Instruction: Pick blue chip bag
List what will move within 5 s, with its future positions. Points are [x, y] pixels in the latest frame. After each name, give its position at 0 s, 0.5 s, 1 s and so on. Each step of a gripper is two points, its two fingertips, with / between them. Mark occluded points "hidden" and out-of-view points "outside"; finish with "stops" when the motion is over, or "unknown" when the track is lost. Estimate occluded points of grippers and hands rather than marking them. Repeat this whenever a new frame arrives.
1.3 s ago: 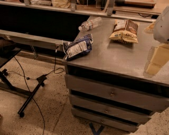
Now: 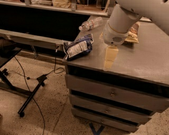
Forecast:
blue chip bag: [78, 47] [78, 47] [78, 47] [78, 47] [78, 47] [78, 47] [77, 47] [77, 47] [74, 44] [74, 44] [75, 43]
robot gripper with yellow fingers: [107, 70]/[100, 37] [106, 70]/[100, 37] [103, 66]/[98, 32] [99, 61]/[95, 25] [95, 55]/[91, 20] [93, 54]/[89, 21] [91, 54]/[87, 23] [89, 54]/[85, 26] [86, 50]/[83, 33] [85, 47]/[83, 36] [85, 45]/[83, 38]

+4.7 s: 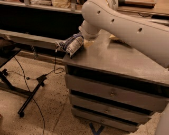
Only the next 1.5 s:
blue chip bag: [74, 43] [75, 42] [77, 38] [78, 34]
robot gripper with yellow fingers: [85, 46]/[83, 38] [86, 44]/[84, 36] [88, 40]/[87, 32] [91, 37]/[89, 29]

